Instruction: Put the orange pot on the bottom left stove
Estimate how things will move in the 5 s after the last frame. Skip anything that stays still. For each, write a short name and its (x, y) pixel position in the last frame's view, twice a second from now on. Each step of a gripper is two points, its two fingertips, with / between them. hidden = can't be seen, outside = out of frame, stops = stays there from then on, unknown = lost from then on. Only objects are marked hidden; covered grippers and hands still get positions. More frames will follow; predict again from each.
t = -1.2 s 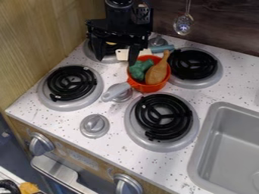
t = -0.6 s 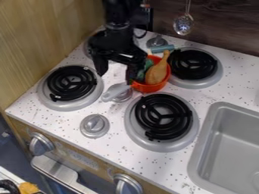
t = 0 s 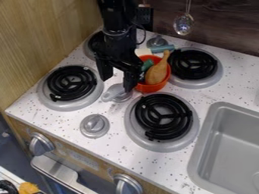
orange pot with grey handle: (144, 76) (144, 76) (144, 76) (144, 76) (143, 76) (134, 74) (120, 71) (106, 67) (89, 69) (71, 73) (59, 75)
green toy broccoli: (140, 69) (140, 69) (140, 69) (140, 69) (139, 69) (129, 67) (114, 64) (99, 61) (82, 63) (64, 68) (52, 70)
toy chicken drumstick: (158, 71) (158, 71) (158, 71) (158, 71) (156, 71) (145, 67) (129, 61) (113, 55) (94, 57) (74, 61) (61, 63)
black robot gripper: (105, 81)/(127, 92) (104, 92)/(126, 104) (102, 97)/(122, 109) (102, 97)/(118, 109) (104, 98)/(116, 109) (104, 99)/(118, 107) (106, 99)/(121, 102) (108, 98)/(125, 97) (101, 100)/(117, 96) (91, 103)/(106, 96) (85, 105)/(99, 96)

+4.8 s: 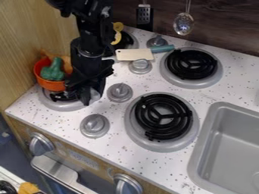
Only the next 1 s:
black robot gripper: (86, 105)/(100, 96) (82, 104)/(102, 94) (81, 96)/(106, 85)

